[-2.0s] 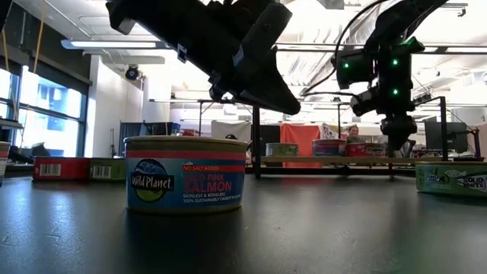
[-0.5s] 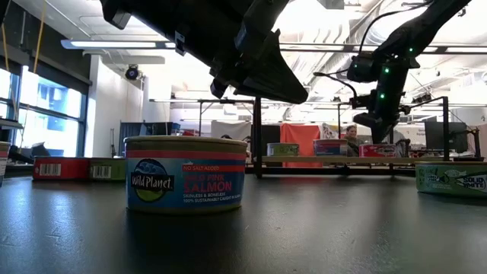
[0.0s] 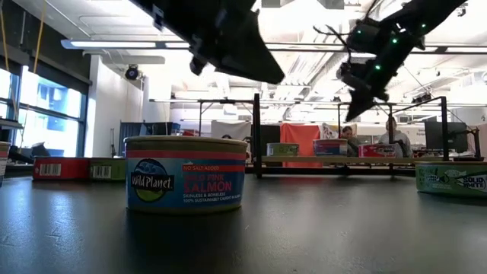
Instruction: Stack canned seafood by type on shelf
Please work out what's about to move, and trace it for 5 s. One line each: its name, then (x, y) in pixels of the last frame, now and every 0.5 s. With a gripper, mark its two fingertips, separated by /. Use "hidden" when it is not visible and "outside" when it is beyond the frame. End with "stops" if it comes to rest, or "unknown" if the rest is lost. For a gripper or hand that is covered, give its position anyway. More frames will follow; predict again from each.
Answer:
blue and white tuna can: hidden hidden hidden hidden hidden hidden hidden hidden (237, 175) (236, 176) (256, 175)
left gripper: (278, 83)/(283, 76) (240, 89)/(245, 84) (167, 60)/(172, 54) (153, 94)/(158, 90) (138, 129)/(145, 126) (148, 149)/(156, 148) (162, 155)/(170, 154) (174, 156)/(182, 154) (214, 122)/(219, 118) (226, 119)/(230, 115) (245, 154)/(250, 148)
right gripper: (348, 122)/(345, 119) (340, 141)/(336, 139) (319, 115)/(315, 112) (338, 119)/(335, 115) (358, 124)/(354, 118) (365, 126)/(362, 119) (365, 126)/(362, 119) (365, 125)/(362, 119) (369, 107)/(365, 101) (345, 92)/(341, 87) (332, 94)/(324, 90)

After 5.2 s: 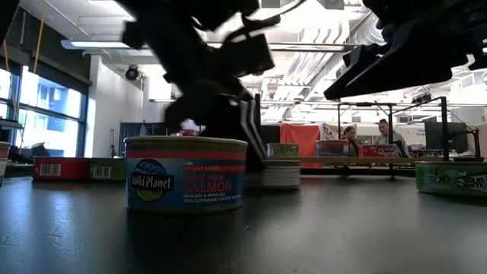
blue and white tuna can: (269, 174) (292, 171) (309, 161) (309, 155) (300, 145) (290, 136) (285, 133) (284, 136) stops
left gripper: (259, 170)/(266, 164) (296, 163)/(302, 158) (317, 142)/(324, 138) (312, 130)/(319, 125) (268, 114)/(272, 109) (223, 97)/(226, 92) (207, 88)/(209, 83) (209, 84)/(212, 79) (212, 80)/(214, 75) (212, 83)/(214, 77) (201, 111)/(204, 106)
right gripper: (335, 98)/(324, 94) (362, 125)/(336, 112) (336, 165)/(323, 138) (318, 161)/(323, 132) (307, 153)/(308, 127) (297, 144)/(294, 123) (292, 132)/(288, 117) (291, 116)/(288, 110) (294, 102)/(291, 100) (300, 96)/(296, 93) (316, 105)/(312, 102)

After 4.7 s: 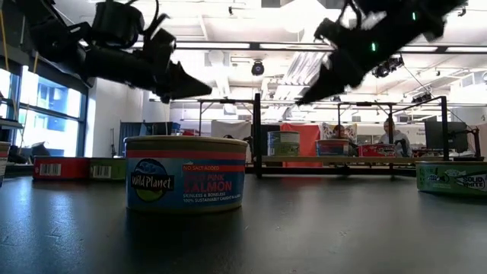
blue salmon can with pink stripe: hidden hidden hidden hidden hidden hidden hidden (444, 176) (438, 176) (425, 176) (403, 175)
left gripper: (209, 94)/(212, 89) (196, 122)/(199, 118) (193, 119)/(196, 115) (197, 111)/(200, 107) (200, 92)/(203, 87) (203, 71)/(205, 65) (210, 51)/(212, 45) (233, 50)/(236, 42) (270, 83)/(274, 75) (278, 90)/(282, 83) (260, 68)/(264, 61)
right gripper: (300, 105)/(295, 102) (328, 106)/(324, 103) (353, 102)/(350, 100) outside outside outside outside outside (381, 70)/(375, 63) (351, 72)/(345, 66) (300, 75)/(295, 71)

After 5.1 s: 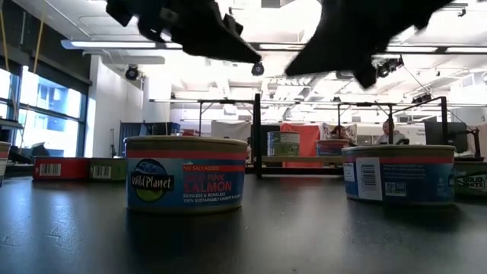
blue salmon can with pink stripe: (399, 175) (398, 175) (384, 174) (344, 171) (343, 171) (340, 169) (335, 168) (320, 162) (306, 157) (302, 156) (299, 156)
left gripper: (256, 63)/(261, 57) (301, 87)/(305, 80) (330, 106)/(334, 100) (304, 111)/(309, 105) (319, 154)/(323, 150) (317, 155)/(321, 150) (313, 157)/(317, 152) (296, 164)/(300, 158) (282, 170)/(286, 162) (273, 167)/(277, 160) (250, 156)/(256, 150)
right gripper: (290, 76)/(285, 72) (421, 61)/(409, 56) (432, 142)/(408, 143) (339, 110)/(329, 104) (395, 141)/(368, 128) (389, 148)/(355, 128) (388, 164)/(351, 144) (374, 161)/(343, 134) (357, 151)/(332, 123) (332, 125)/(316, 111) (325, 133)/(302, 123)

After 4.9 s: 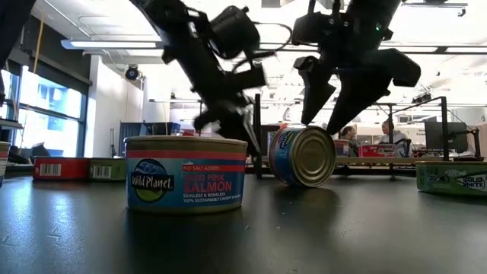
blue salmon can with pink stripe: (302, 156) (285, 156) (269, 155) (267, 155) (266, 155) (308, 119) (361, 123) (339, 137) (340, 146) stops
left gripper: (255, 158)/(261, 153) (232, 145)/(237, 140) (208, 132)/(213, 127) (226, 137)/(231, 132) (243, 142)/(248, 136) (222, 129)/(226, 125) (229, 125)/(232, 120) (232, 119)/(236, 115) (228, 123)/(232, 118) (215, 112)/(219, 107) (202, 88)/(205, 80)
right gripper: (330, 134)/(305, 124) (306, 128)/(288, 121) (282, 122)/(271, 117) (276, 140)/(267, 126) (270, 158)/(264, 135) (310, 131)/(310, 105) (371, 132)/(363, 114) (346, 145)/(342, 129) (357, 148)/(353, 137) (379, 132)/(376, 128) outside

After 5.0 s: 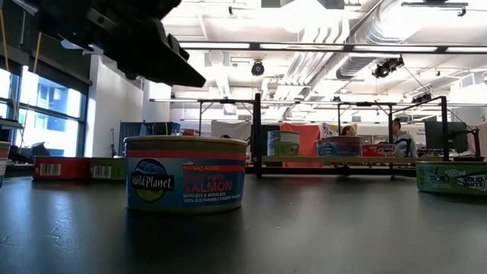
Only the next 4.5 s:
green tuna can: (464, 179) (464, 179) (462, 179) (447, 179) (412, 177) stops
red seafood can: hidden hidden hidden hidden (423, 176) (360, 174) (298, 173) stops
left gripper: (202, 88)/(205, 80) (200, 73)/(204, 65) (203, 67)/(207, 58) (209, 56)/(212, 47) (231, 32)/(234, 22) (258, 87)/(265, 76) (286, 142)/(295, 130) (286, 152)/(294, 142) (285, 162)/(293, 154) (285, 172)/(291, 166)
right gripper: outside outside outside outside (390, 141)/(385, 141) (357, 149)/(352, 147) (323, 158)/(320, 153) (327, 144)/(323, 139) (331, 130)/(326, 124) (335, 116)/(329, 110)

